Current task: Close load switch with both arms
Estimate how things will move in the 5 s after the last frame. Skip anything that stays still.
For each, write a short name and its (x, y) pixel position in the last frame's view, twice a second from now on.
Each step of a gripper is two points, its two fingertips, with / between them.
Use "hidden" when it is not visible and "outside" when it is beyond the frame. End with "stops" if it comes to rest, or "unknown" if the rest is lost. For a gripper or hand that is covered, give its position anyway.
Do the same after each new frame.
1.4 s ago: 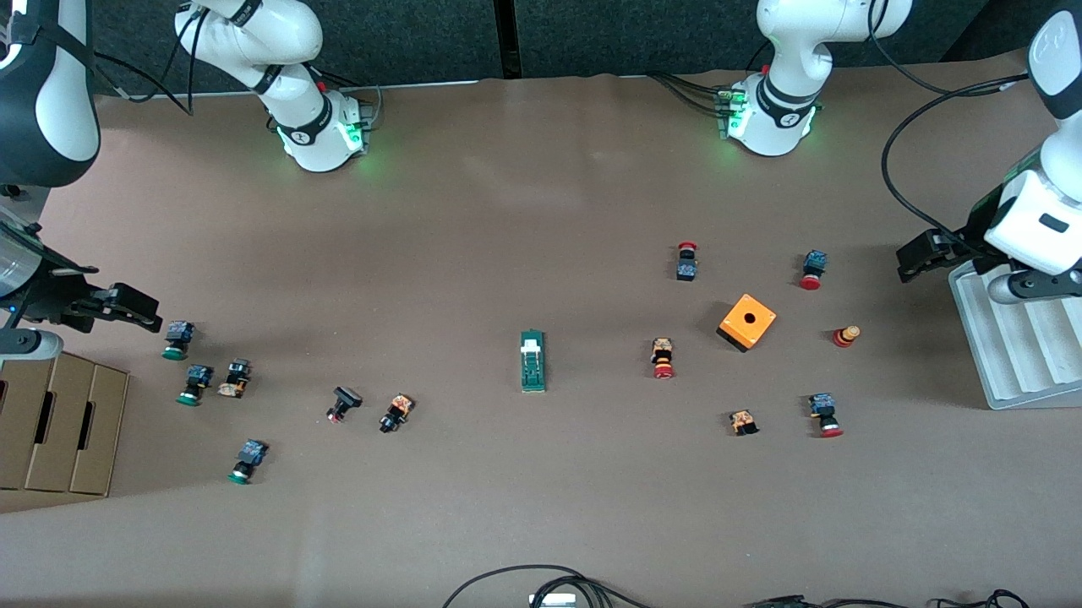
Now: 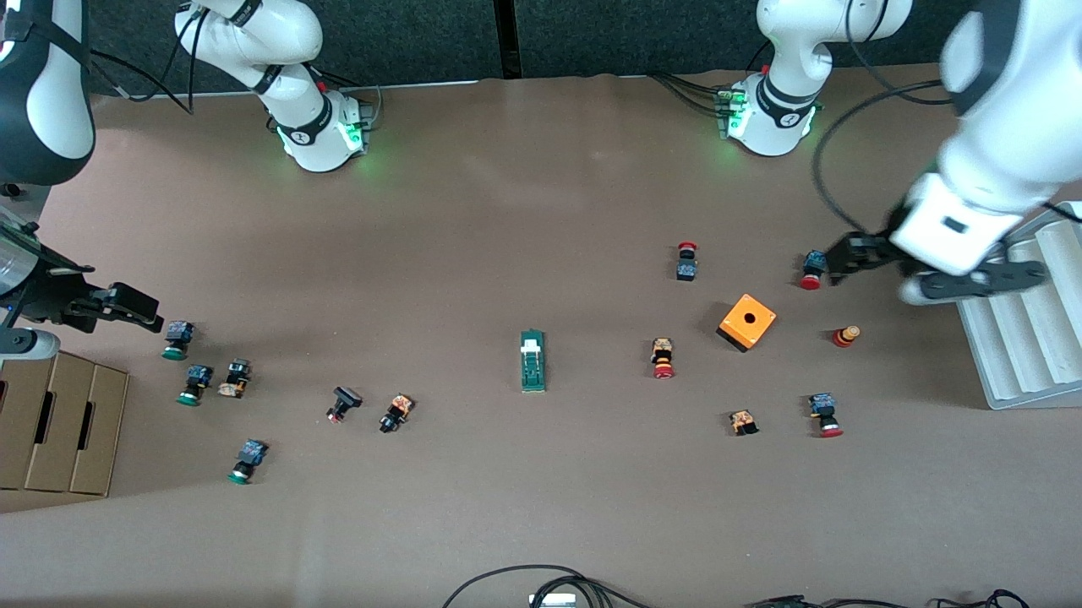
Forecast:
robot's left gripper: (832, 281)/(899, 273) (684, 298)/(743, 283) (581, 312)/(634, 292) (536, 328)/(584, 309) (516, 332)/(561, 321) (511, 341)/(554, 337) (506, 341)/(548, 338) (507, 349)/(548, 349) stops
robot's right gripper: (97, 328)/(158, 328) (96, 328)/(155, 329) (121, 333)/(180, 332) (156, 341)/(215, 336) (167, 346)/(225, 337) (213, 373)/(263, 350) (281, 384)/(325, 347) (303, 401)/(333, 351) (333, 402)/(355, 351) (415, 387)/(425, 338) (457, 380)/(462, 332)

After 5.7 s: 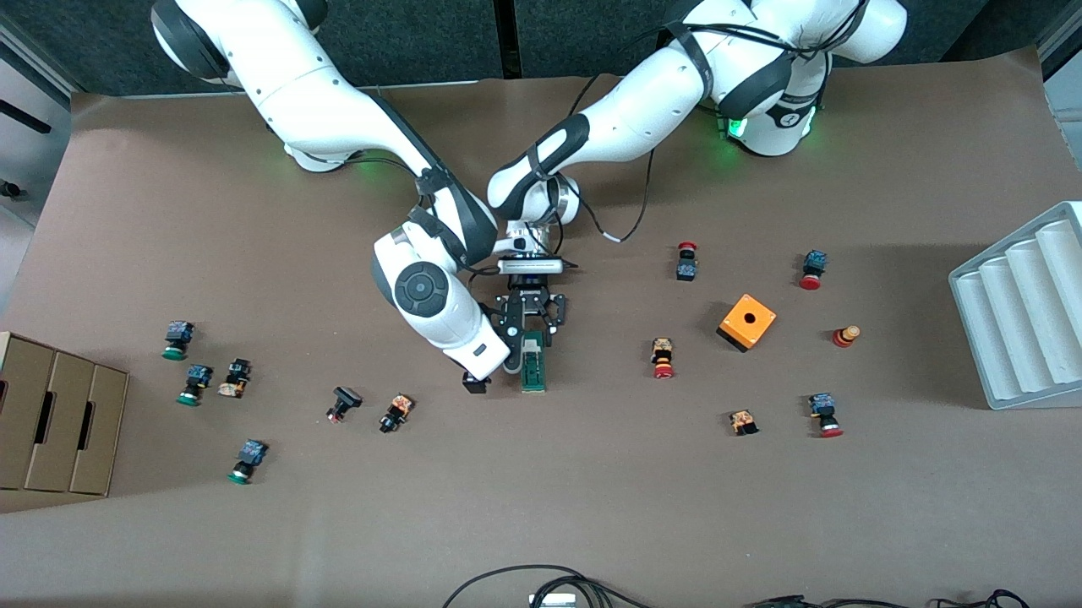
robot's right gripper: (487, 380)/(490, 335) (507, 372)/(508, 328) (523, 367)/(525, 324) (524, 371)/(527, 329) (526, 374)/(528, 332) (526, 378)/(529, 336) stops

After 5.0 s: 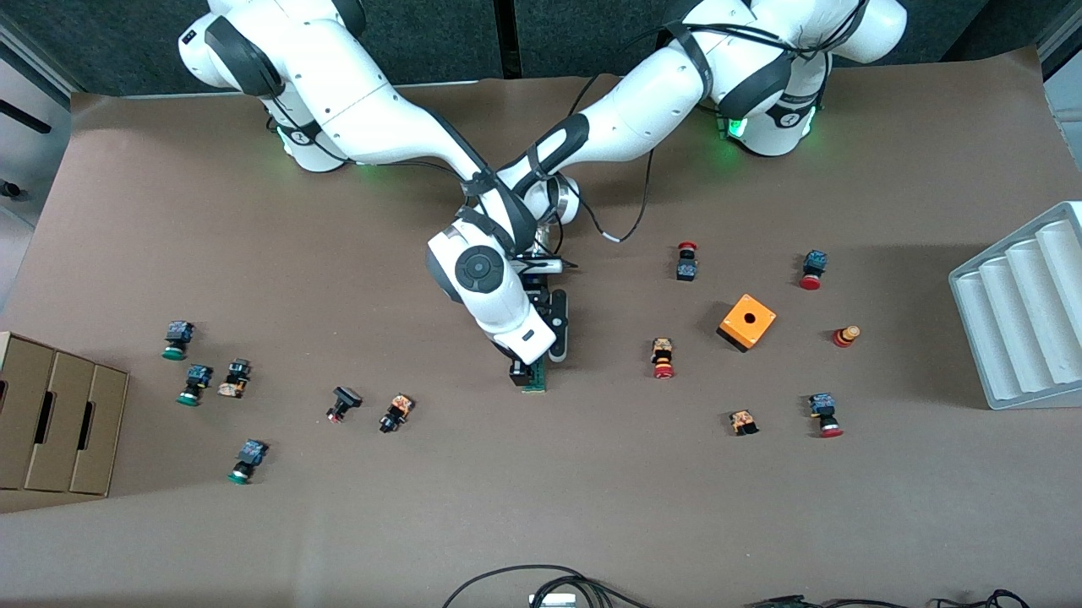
robot's right gripper: (530, 377)/(532, 340) (532, 376)/(533, 340) (533, 375)/(533, 340) (533, 375)/(533, 340) (533, 375)/(533, 341) (533, 375)/(533, 341) (530, 381)/(531, 349) (530, 383)/(531, 352) (530, 381)/(531, 355) (535, 385)/(536, 363) (536, 385)/(537, 363)

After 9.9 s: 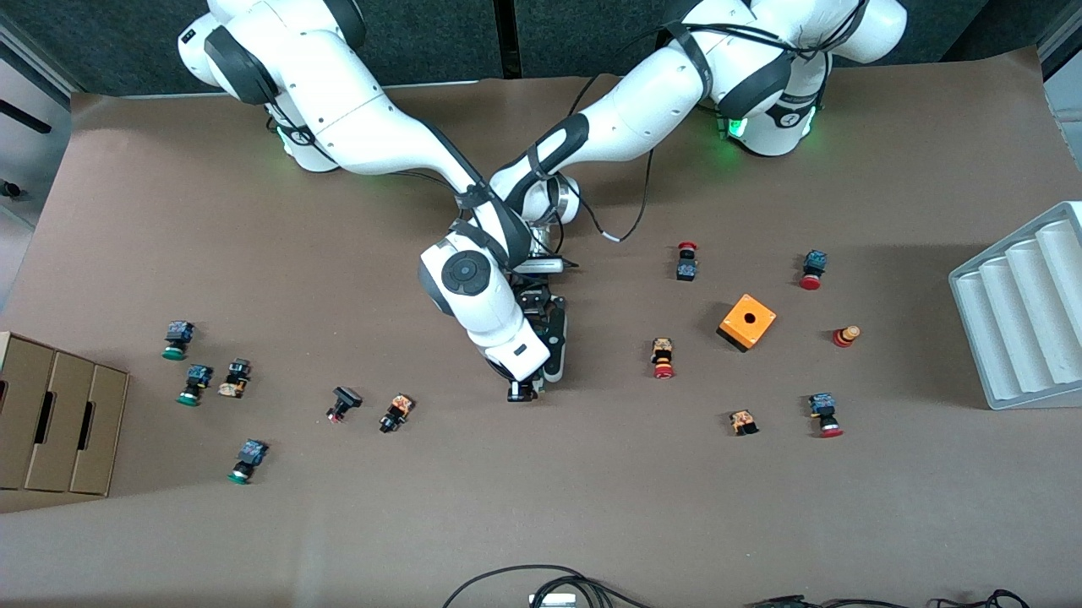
robot's left gripper: (521, 351)/(544, 351) (521, 351)/(543, 351) (521, 351)/(543, 351) (521, 351)/(543, 351) (520, 351)/(544, 350) (514, 346)/(556, 341) (505, 334)/(546, 327) (510, 322)/(550, 314) (515, 304)/(553, 300) (548, 291)/(585, 297) (607, 272)/(654, 284)
robot's right gripper: (533, 397)/(535, 380) (532, 400)/(534, 383) (532, 401)/(534, 384) (534, 410)/(538, 380) (521, 410)/(532, 363) (491, 389)/(513, 337) (439, 369)/(479, 321) (295, 384)/(354, 344) (168, 394)/(233, 370) (100, 379)/(164, 368) (30, 338)/(92, 336)

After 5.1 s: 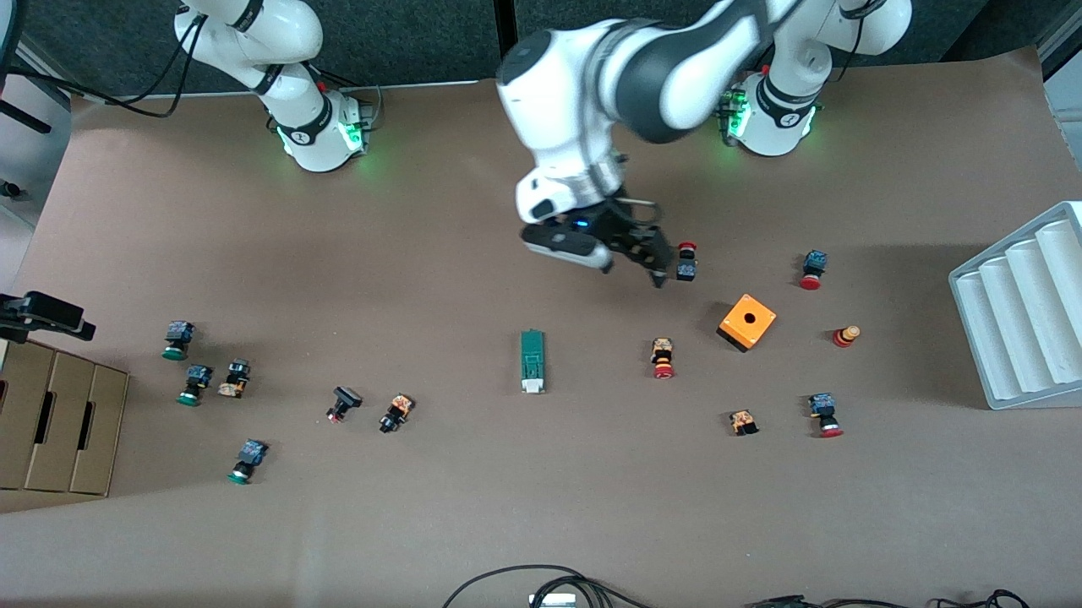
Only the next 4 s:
robot's left gripper: (614, 273)/(664, 285) (733, 291)/(802, 308) (848, 304)/(925, 310) (899, 301)/(973, 301) (924, 261)/(996, 259) (921, 261)/(993, 260) (928, 265)/(1001, 264) (921, 274)/(993, 274) (934, 272)/(1008, 270)
robot's right gripper: (30, 338)/(92, 336) (63, 342)/(122, 341) (84, 334)/(142, 338) (97, 321)/(156, 322) (105, 323)/(164, 326) (103, 321)/(162, 324) (99, 307)/(160, 309) (103, 293)/(163, 295) (106, 288)/(166, 291)

